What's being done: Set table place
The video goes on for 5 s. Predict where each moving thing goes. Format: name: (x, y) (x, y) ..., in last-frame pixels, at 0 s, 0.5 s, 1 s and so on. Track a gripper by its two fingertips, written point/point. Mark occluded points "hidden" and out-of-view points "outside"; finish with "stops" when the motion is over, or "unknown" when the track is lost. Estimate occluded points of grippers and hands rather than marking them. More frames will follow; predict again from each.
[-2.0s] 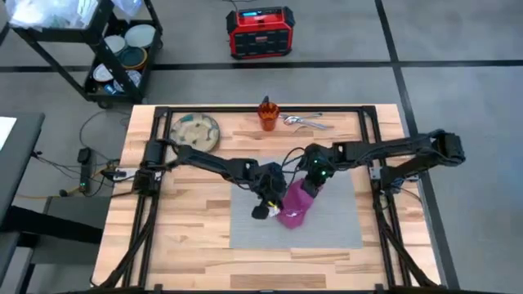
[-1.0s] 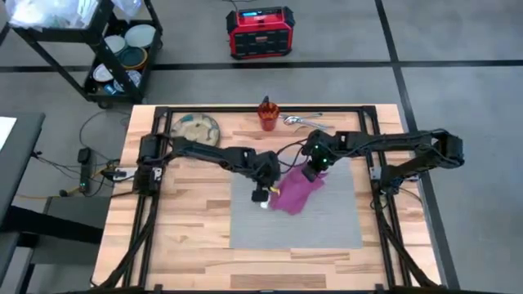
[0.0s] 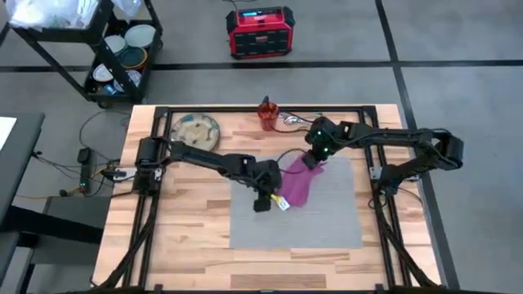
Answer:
purple cloth napkin: (297, 181) (299, 179) (300, 175) (300, 171) (301, 169) (302, 168) (302, 168) (298, 173) (295, 179) (293, 182) (288, 183)
left gripper: (274, 199)/(277, 197) (279, 208)/(284, 204) (280, 195)/(285, 190) (280, 177)/(285, 172) (280, 179)/(285, 174) (282, 195)/(287, 189) (283, 201)/(288, 195) (284, 176)/(289, 168) (289, 170)/(292, 162) (289, 172)/(292, 162) (287, 175)/(290, 167)
right gripper: (306, 161)/(308, 163) (306, 157)/(309, 159) (308, 155)/(310, 158) (309, 155)/(312, 157) (310, 153)/(312, 156) (310, 151)/(312, 154) (309, 152)/(311, 154) (304, 162)/(307, 165) (298, 168)/(300, 171) (294, 172)/(296, 174) (291, 172)/(292, 175)

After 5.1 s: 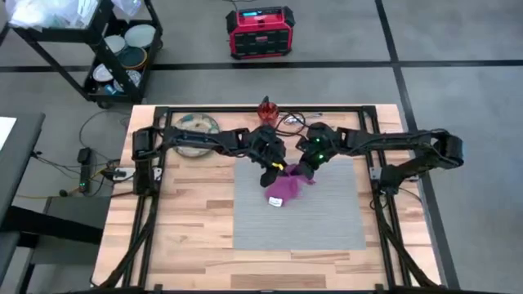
right gripper: (290, 172)/(292, 175) (290, 171)/(292, 174) (289, 170)/(292, 173) (296, 161)/(299, 165) (308, 151)/(308, 157) (315, 157)/(313, 164) (316, 169)/(315, 177) (314, 179)/(314, 186) (310, 180)/(311, 187) (307, 179)/(308, 187) (307, 178)/(307, 185)

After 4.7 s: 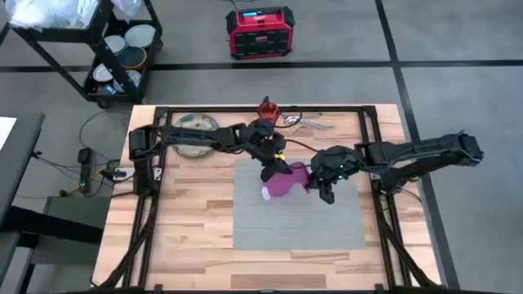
purple cloth napkin: (287, 180) (288, 180) (291, 180) (293, 180) (297, 178) (300, 177) (302, 175) (302, 178) (301, 180) (299, 182) (298, 187)
left gripper: (291, 174)/(293, 171) (290, 176)/(292, 173) (290, 176)/(292, 174) (290, 179)/(291, 177) (293, 178)/(294, 175) (297, 174)/(298, 168) (297, 172)/(299, 164) (296, 169)/(298, 160) (299, 171)/(301, 161) (300, 174)/(303, 166) (298, 176)/(301, 171)
right gripper: (306, 178)/(306, 187) (308, 177)/(308, 183) (309, 177)/(309, 180) (309, 174)/(309, 177) (309, 171)/(309, 174) (311, 170)/(311, 173) (311, 170)/(311, 172) (312, 171)/(312, 173) (309, 170)/(309, 172) (303, 169)/(305, 173) (299, 171)/(300, 175)

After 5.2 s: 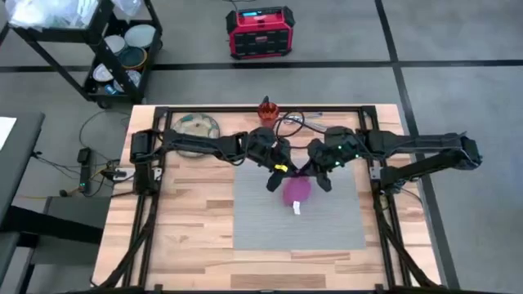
purple cloth napkin: (297, 189) (295, 193) (294, 192) (294, 190) (294, 189) (294, 189) (298, 174) (303, 167) (308, 161) (312, 157) (311, 158)
left gripper: (297, 176)/(300, 172) (297, 181)/(299, 179) (296, 182)/(298, 180) (297, 180)/(299, 177) (297, 179)/(299, 177) (297, 180)/(299, 177) (300, 170)/(301, 167) (299, 167)/(300, 161) (299, 164)/(300, 155) (296, 163)/(297, 152) (292, 165)/(294, 154)
right gripper: (297, 172)/(298, 176) (307, 167)/(308, 173) (312, 169)/(312, 179) (310, 171)/(311, 179) (310, 172)/(311, 179) (306, 169)/(309, 173) (304, 154)/(306, 157) (312, 148)/(313, 151) (319, 142)/(321, 145) (324, 138)/(325, 141) (323, 139)/(324, 142)

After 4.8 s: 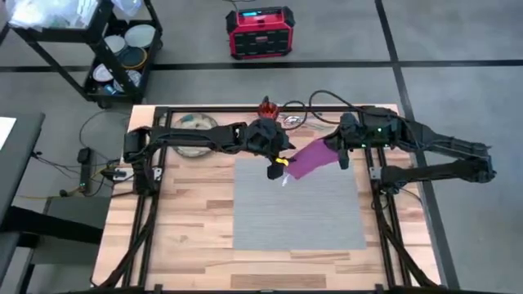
purple cloth napkin: (311, 158) (311, 159) (290, 167) (273, 190) (299, 210) (284, 210) (265, 204) (231, 195) (233, 236) (215, 223) (224, 214)
left gripper: (295, 162)/(296, 148) (288, 170)/(290, 163) (277, 176)/(281, 174) (277, 189)/(280, 187) (294, 210)/(297, 207) (272, 211)/(275, 209) (248, 203)/(251, 202) (228, 198)/(231, 198) (230, 230)/(234, 229) (207, 225)/(210, 223) (210, 223)/(213, 221)
right gripper: (323, 139)/(324, 142) (323, 138)/(324, 142) (325, 142)/(326, 147) (331, 150)/(329, 156) (333, 153)/(332, 161) (333, 152)/(332, 159) (325, 153)/(324, 160) (317, 150)/(315, 158) (309, 157)/(308, 164) (308, 158)/(307, 165) (284, 177)/(284, 184)

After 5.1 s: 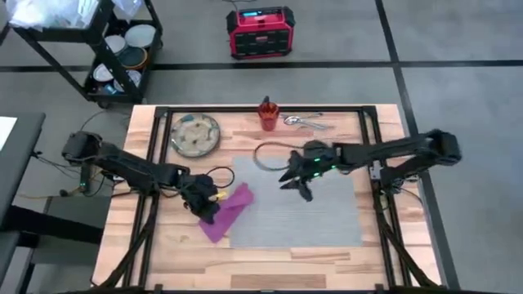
left gripper: (211, 223)/(214, 220) (214, 219)/(217, 216) (214, 219)/(217, 216) (214, 219)/(217, 216) (214, 219)/(218, 216) (216, 220)/(220, 215) (219, 217)/(225, 207) (221, 204)/(230, 192) (228, 194)/(237, 182) (234, 195)/(242, 184) (239, 195)/(246, 186)
right gripper: (279, 180)/(279, 188) (260, 186)/(262, 194) (252, 182)/(254, 189) (249, 185)/(252, 193) (248, 187)/(251, 193) (249, 188)/(251, 190) stops

